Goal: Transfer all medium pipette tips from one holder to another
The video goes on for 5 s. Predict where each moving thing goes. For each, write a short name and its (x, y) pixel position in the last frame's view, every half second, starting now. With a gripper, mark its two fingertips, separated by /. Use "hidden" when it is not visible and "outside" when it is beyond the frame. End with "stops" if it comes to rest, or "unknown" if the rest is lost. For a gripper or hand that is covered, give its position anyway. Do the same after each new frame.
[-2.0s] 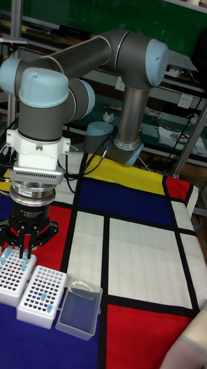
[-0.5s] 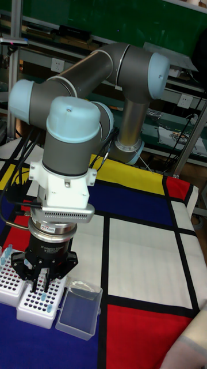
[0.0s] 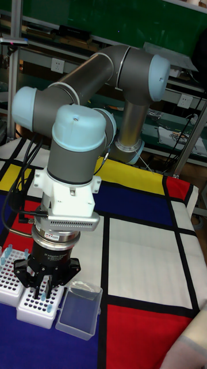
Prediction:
blue pipette tip: (43, 298) (43, 298) (43, 298) (44, 298) (44, 298) (45, 297) (45, 297) (38, 289) (30, 280) (24, 275) (18, 271)
blue pipette tip: (49, 309) (49, 309) (49, 309) (49, 309) (50, 309) (50, 308) (50, 308) (46, 306) (41, 305) (39, 304) (39, 304)
white tip holder with clear hinged lid: (58, 302) (58, 302) (58, 302) (58, 302) (58, 301) (59, 301) (59, 301) (56, 300) (52, 299) stops
white perforated tip holder: (12, 277) (12, 277) (12, 277) (12, 277) (12, 277) (12, 277) (12, 277) (10, 275) (8, 273) stops
black two-finger gripper: (36, 298)/(48, 298) (38, 298)/(49, 298) (39, 299)/(49, 298) (41, 299)/(50, 298) (41, 297)/(50, 297) (42, 295)/(50, 296) (43, 294)/(49, 294) (36, 285)/(42, 286) (28, 276)/(35, 277) (22, 271)/(29, 272) (16, 267)/(23, 268)

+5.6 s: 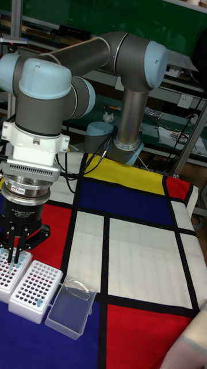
blue pipette tip: (12, 266) (13, 266) (14, 266) (16, 266) (16, 268) (15, 270) (15, 272) stops
black two-finger gripper: (9, 262)/(16, 263) (10, 262)/(17, 262) (12, 261)/(19, 262) (14, 261)/(20, 261) (14, 262)/(21, 263) (15, 266)/(23, 266) (17, 272)/(27, 272) (22, 282)/(33, 281) (30, 294)/(41, 294) (38, 306)/(49, 306) (38, 307)/(49, 307)

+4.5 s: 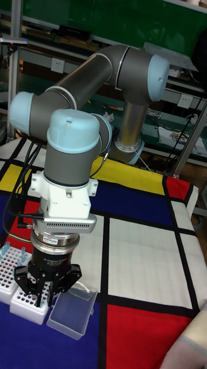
blue pipette tip: (14, 273) (14, 273) (14, 273) (14, 273) (14, 272) (14, 272) (13, 271) (12, 270) stops
blue pipette tip: (41, 304) (41, 304) (41, 304) (41, 304) (41, 303) (41, 302) (39, 300) (36, 294) (33, 288) hidden hidden
white tip holder with clear hinged lid: (52, 299) (52, 299) (52, 299) (52, 299) (52, 298) (52, 298) (51, 297) (50, 297) stops
white perforated tip holder: (8, 274) (8, 274) (8, 274) (8, 274) (8, 273) (8, 273) (7, 272) (7, 271) stops
black two-finger gripper: (38, 306)/(49, 306) (38, 307)/(49, 307) (38, 307)/(48, 307) (38, 307)/(47, 307) (38, 305)/(46, 305) (38, 303)/(45, 303) (36, 298)/(43, 298) (34, 290)/(41, 291) (31, 282)/(38, 283) (22, 274)/(28, 275) (8, 263)/(11, 263)

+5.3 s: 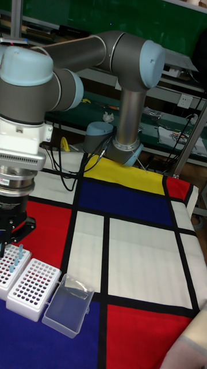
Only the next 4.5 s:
blue pipette tip: (11, 269) (11, 269) (11, 269) (12, 268) (13, 266) stops
white perforated tip holder: (6, 270) (6, 270) (6, 270) (6, 269) (7, 267) stops
black two-finger gripper: (0, 256)/(2, 257) (0, 254)/(1, 254) (0, 252)/(0, 253) (0, 252)/(0, 253) (0, 252)/(0, 253) (0, 253)/(0, 254) (0, 255)/(0, 255) (14, 262)/(14, 263) (31, 271)/(33, 271) (41, 276)/(43, 277)

